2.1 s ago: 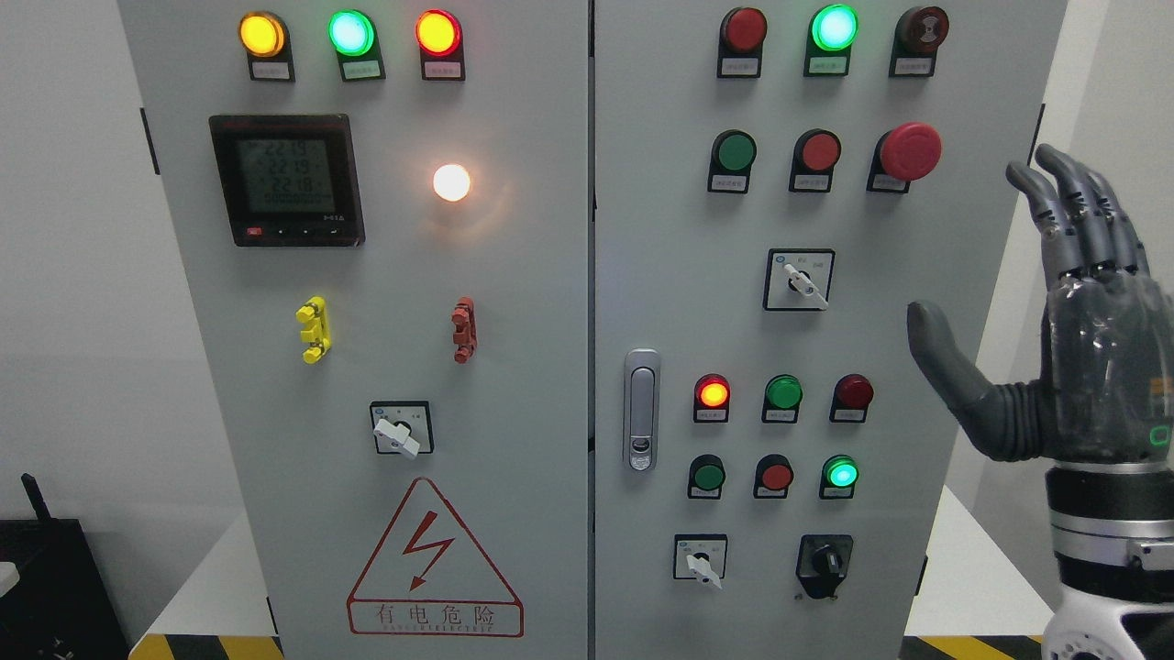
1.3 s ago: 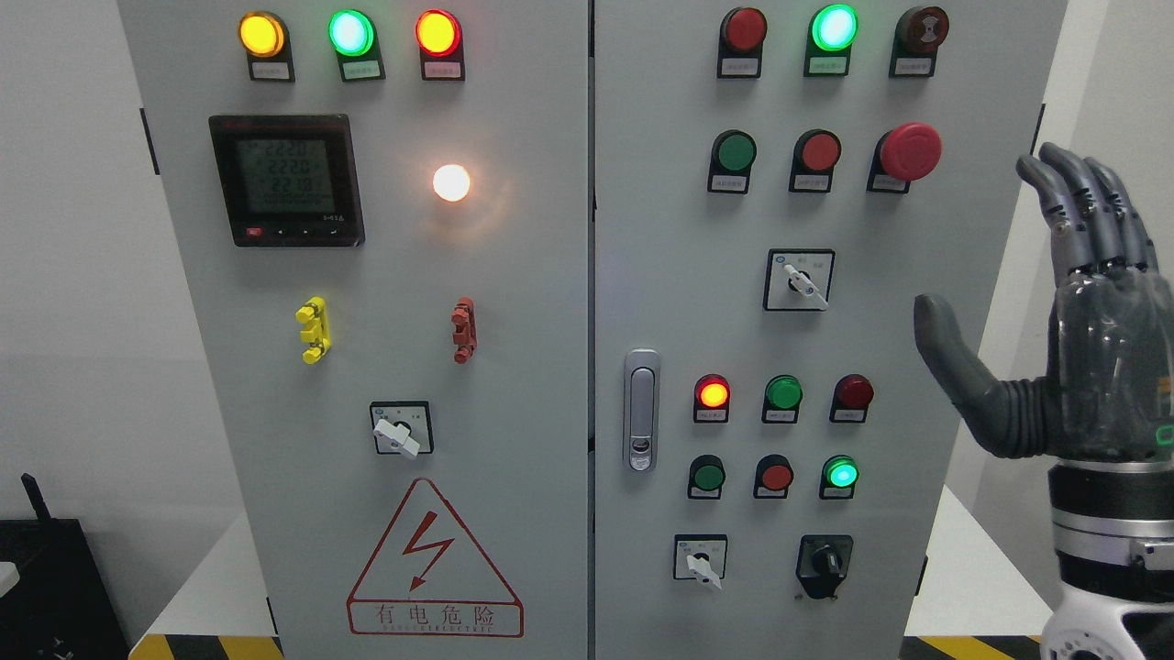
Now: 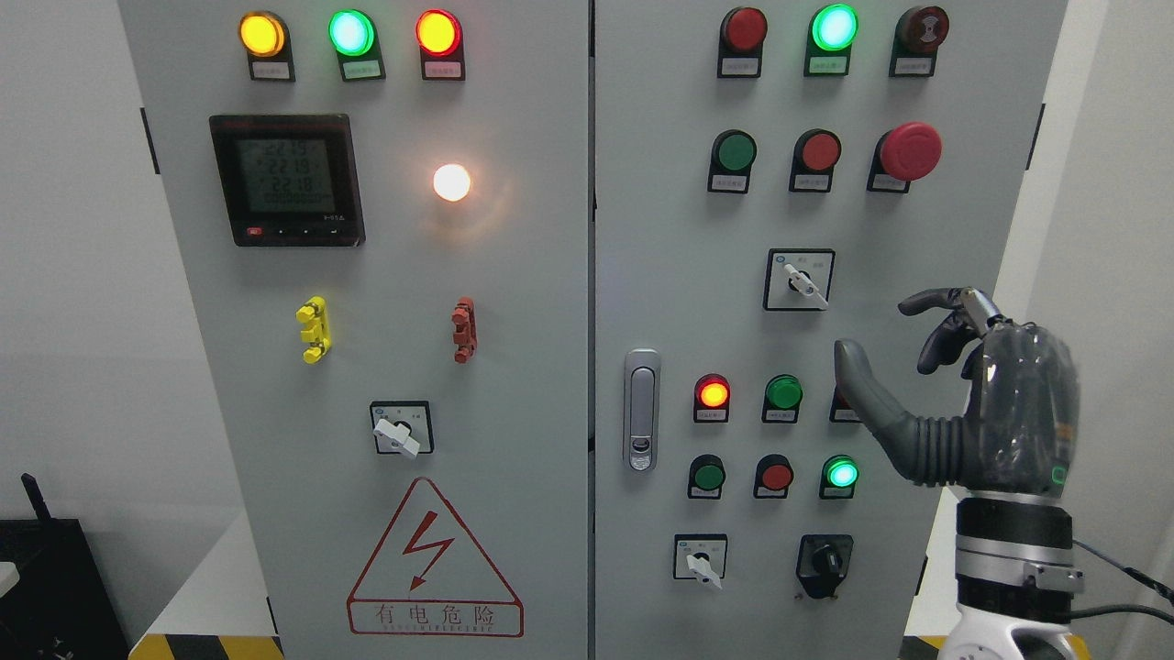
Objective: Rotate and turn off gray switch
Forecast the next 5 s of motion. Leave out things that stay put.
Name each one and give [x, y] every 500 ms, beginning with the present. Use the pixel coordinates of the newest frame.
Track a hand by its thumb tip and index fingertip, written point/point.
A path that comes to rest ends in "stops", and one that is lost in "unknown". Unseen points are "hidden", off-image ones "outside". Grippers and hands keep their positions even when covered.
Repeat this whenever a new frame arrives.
gray robot hand: [846, 345]/[903, 306] [834, 323]/[890, 303] [822, 306]/[876, 300] [802, 303]/[856, 299] [783, 301]/[836, 297] [776, 300]/[831, 295] [773, 295]/[830, 293] [770, 292]/[823, 293] [769, 288]/[821, 293] [769, 284]/[819, 292] [776, 279]/[816, 292]

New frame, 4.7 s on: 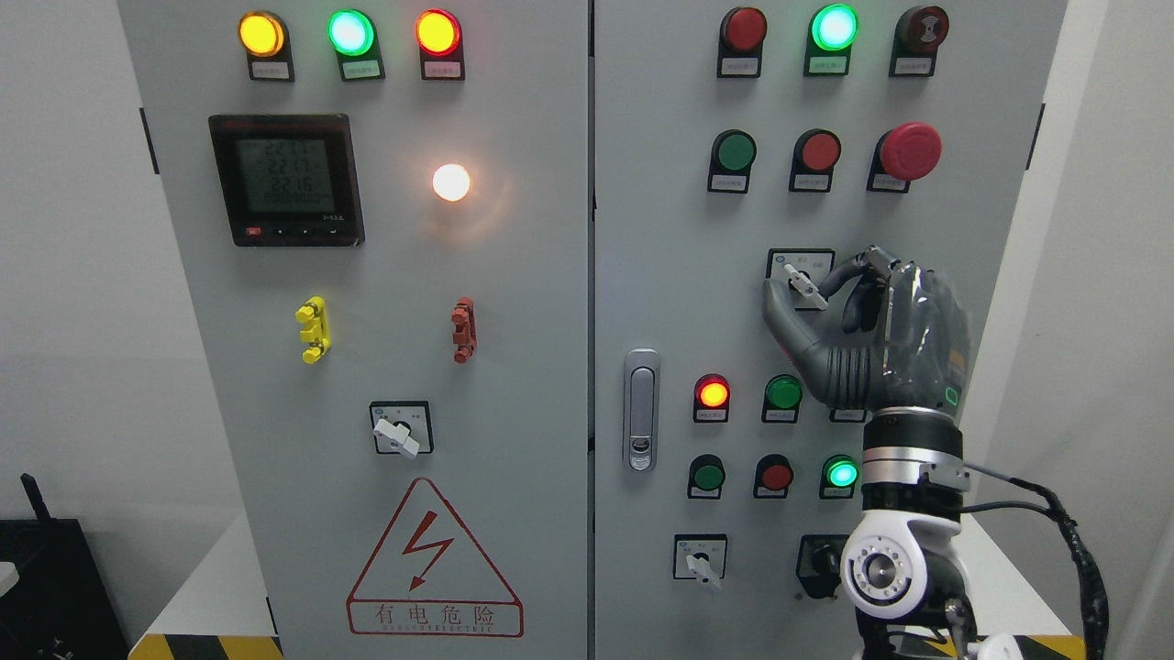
gray robot hand: [770, 282]/[818, 292] [780, 277]/[814, 292] [780, 277]/[814, 292] [781, 275]/[814, 293] [783, 275]/[814, 293] [794, 268]/[816, 304] [793, 268]/[818, 304] [781, 269]/[820, 304] [787, 282]/[825, 312] [796, 341]/[836, 345] [805, 396]/[850, 355]

